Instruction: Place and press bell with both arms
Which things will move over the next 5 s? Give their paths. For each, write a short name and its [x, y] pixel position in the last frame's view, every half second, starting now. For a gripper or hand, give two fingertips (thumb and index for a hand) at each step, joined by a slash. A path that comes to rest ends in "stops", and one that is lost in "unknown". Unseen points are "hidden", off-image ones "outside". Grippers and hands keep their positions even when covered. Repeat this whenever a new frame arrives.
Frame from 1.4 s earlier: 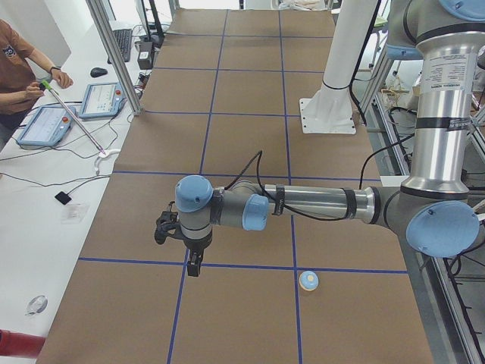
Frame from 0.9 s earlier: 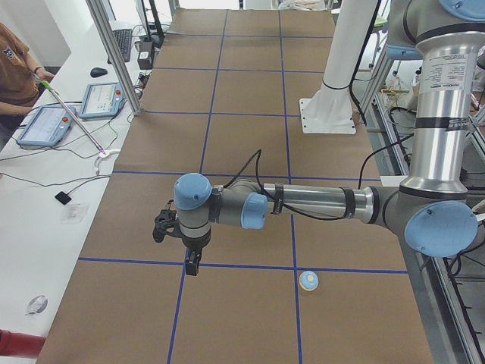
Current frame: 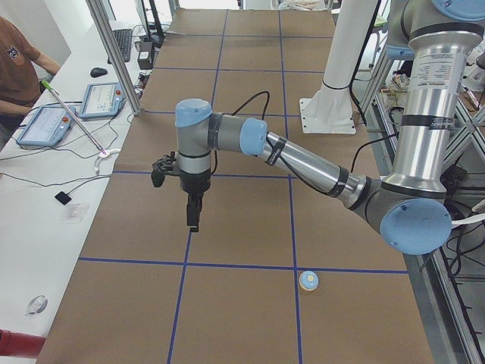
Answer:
human hand on the left: [30, 108]/[32, 113] [30, 105]/[33, 110] [30, 102]/[34, 108] [31, 100]/[34, 106] [32, 99]/[33, 106] [31, 102]/[33, 108] [31, 106]/[33, 111] stops
robot's left gripper: [195, 230]/[199, 209] [218, 210]/[209, 198] [252, 211]/[232, 207] [291, 226]/[266, 228] [309, 244]/[283, 248] [309, 260]/[284, 263] [313, 266]/[289, 269] [322, 264]/[298, 268] [326, 269]/[301, 274] [325, 277]/[300, 280] [325, 279]/[300, 283]

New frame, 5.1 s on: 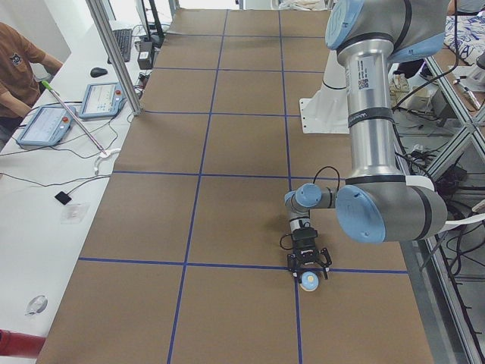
small blue and cream bell: [308, 281] [310, 281] [311, 282] [312, 280] [311, 268] [293, 242] [251, 197] [210, 152] [192, 120] [196, 105] [204, 102]
robot's left gripper: [325, 280]/[301, 284] [325, 280]/[300, 284] [325, 285]/[301, 289] [321, 287]/[304, 290] [327, 277]/[308, 280] [288, 255]/[271, 255] [228, 214]/[216, 211] [194, 159]/[188, 152] [184, 124]/[185, 114] [191, 110]/[195, 101] [201, 103]/[205, 95]

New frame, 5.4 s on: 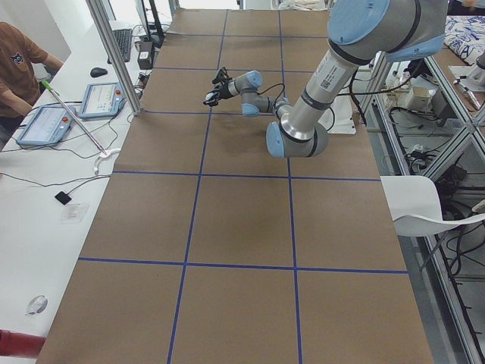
small blue and cream bell: [211, 99] [214, 102] [217, 105] [220, 107] stops
robot's left gripper: [205, 105]/[209, 97] [210, 109]/[214, 101] [212, 110]/[215, 102] [213, 109]/[219, 98] [209, 97]/[215, 86] [182, 98]/[190, 87] [162, 123]/[171, 111] [162, 149]/[172, 136] [165, 168]/[177, 154] [172, 174]/[184, 161] [169, 183]/[183, 170]
robot's right gripper: [239, 5]/outside [239, 4]/outside [239, 4]/outside [239, 4]/outside [235, 2]/outside outside [212, 12]/[213, 7] [213, 39]/[213, 39] [217, 69]/[217, 69] [215, 82]/[215, 82] [213, 92]/[213, 92]

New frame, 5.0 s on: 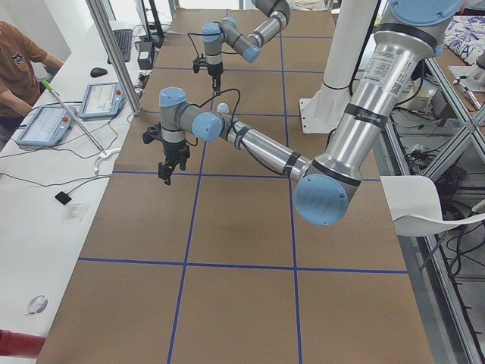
robot's left gripper: [169, 183]/[183, 170] [168, 184]/[182, 171] [168, 185]/[182, 171] [168, 184]/[182, 171] [168, 184]/[182, 171] [168, 184]/[182, 171] [167, 184]/[181, 171] [171, 190]/[185, 175] [171, 216]/[187, 199] [187, 251]/[201, 226] [210, 271]/[220, 244]
robot's right gripper: [213, 92]/[213, 92] [214, 97]/[214, 97] [215, 99]/[215, 99] [215, 100]/[215, 100] [216, 101]/[216, 101] [216, 101]/[216, 101] [211, 91]/[211, 91] [215, 65]/[217, 60] [223, 33]/[223, 26] [235, 13]/[234, 6] [243, 9]/[243, 2]

